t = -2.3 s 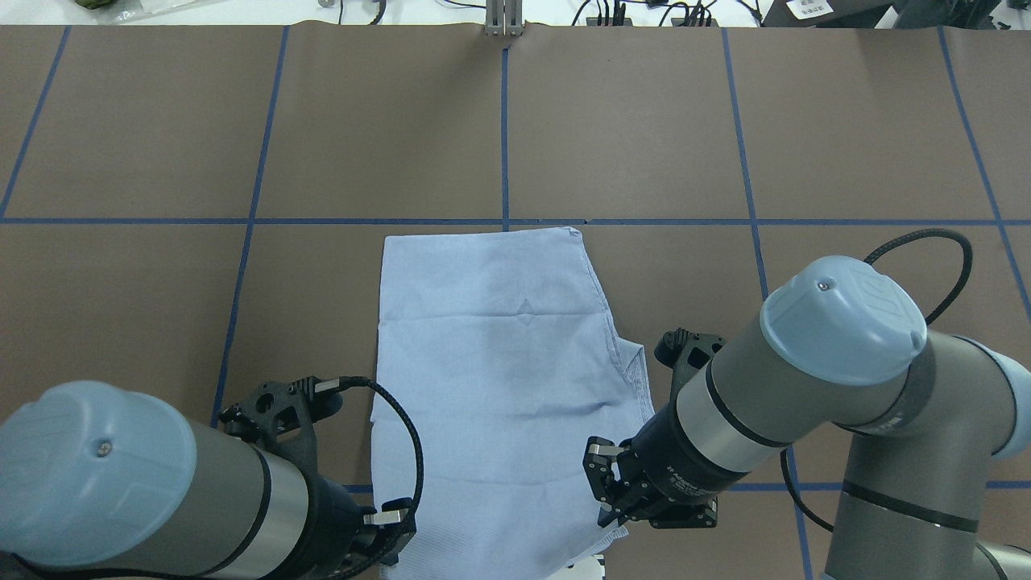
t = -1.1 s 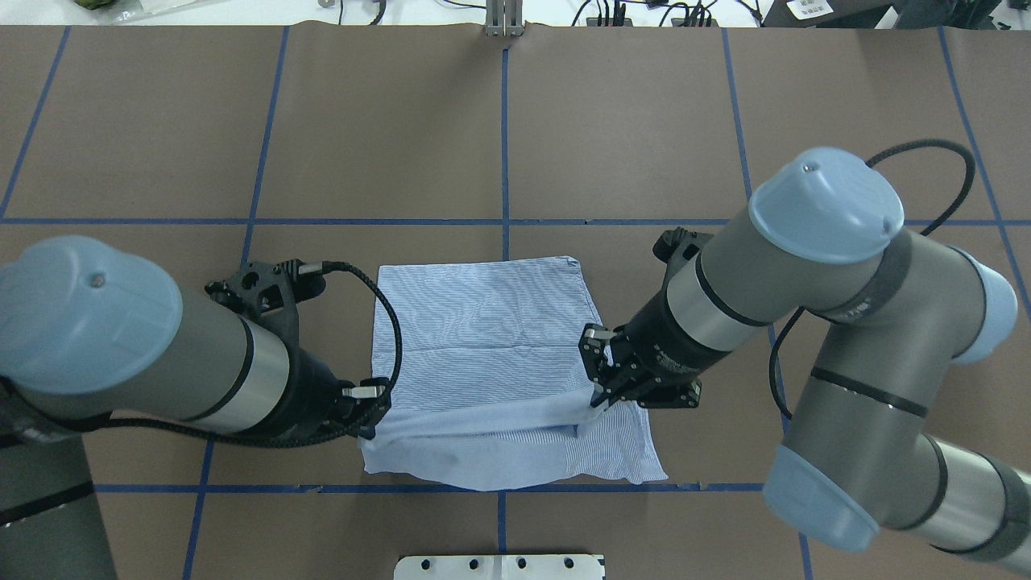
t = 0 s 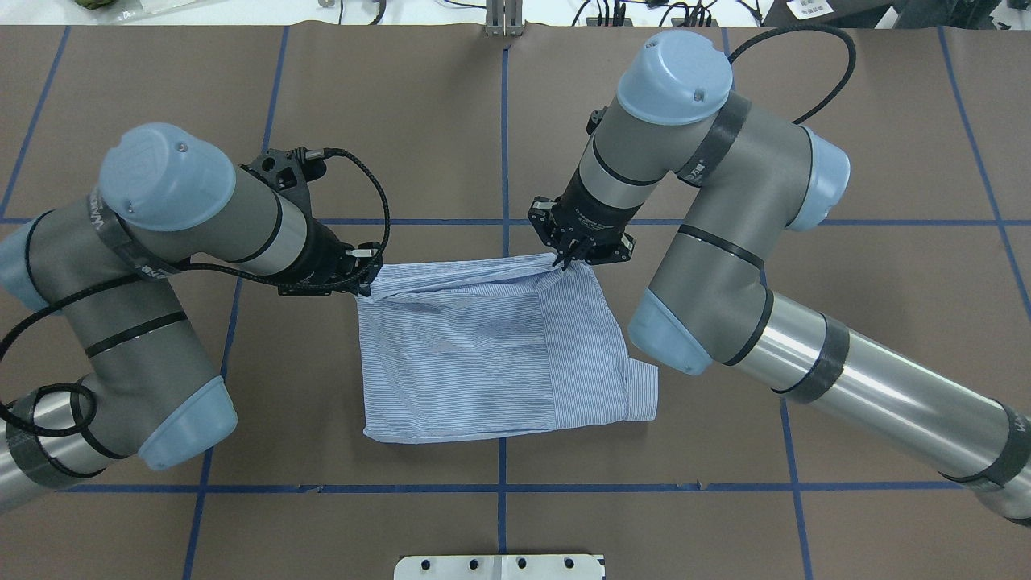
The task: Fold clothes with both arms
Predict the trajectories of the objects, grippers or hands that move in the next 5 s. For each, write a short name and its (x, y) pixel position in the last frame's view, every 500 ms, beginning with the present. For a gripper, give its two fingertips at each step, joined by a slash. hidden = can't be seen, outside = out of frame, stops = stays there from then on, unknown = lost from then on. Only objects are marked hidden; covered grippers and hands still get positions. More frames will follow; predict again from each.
robot's left gripper: (365, 289)/(366, 289) (359, 286)/(360, 286) (355, 288)/(355, 288) (350, 290)/(363, 286) (310, 268)/(364, 251) (303, 263)/(363, 244) (274, 240)/(336, 228) (234, 215)/(296, 207) (219, 203)/(282, 194) (176, 164)/(240, 159) (63, 94)/(131, 104)
robot's right gripper: (559, 264)/(561, 265) (553, 246)/(555, 247) (542, 240)/(544, 241) (533, 237)/(548, 243) (508, 221)/(560, 240) (497, 231)/(555, 251) (472, 264)/(531, 272) (449, 253)/(506, 251) (454, 217)/(509, 210) (478, 158)/(535, 155) (617, 78)/(679, 74)

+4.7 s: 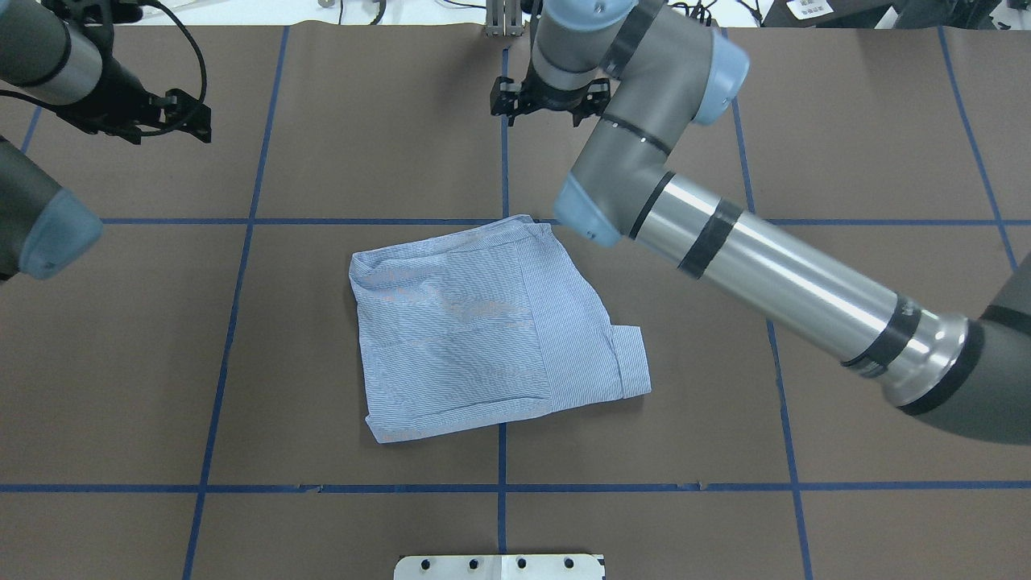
robot's left gripper: (141, 138)/(206, 137) (11, 80)/(80, 96) outside outside outside outside outside outside stops
robot's right gripper: (515, 122)/(574, 121) (691, 62)/(754, 53) (925, 87)/(986, 72) (1029, 142)/outside outside outside outside outside outside outside outside

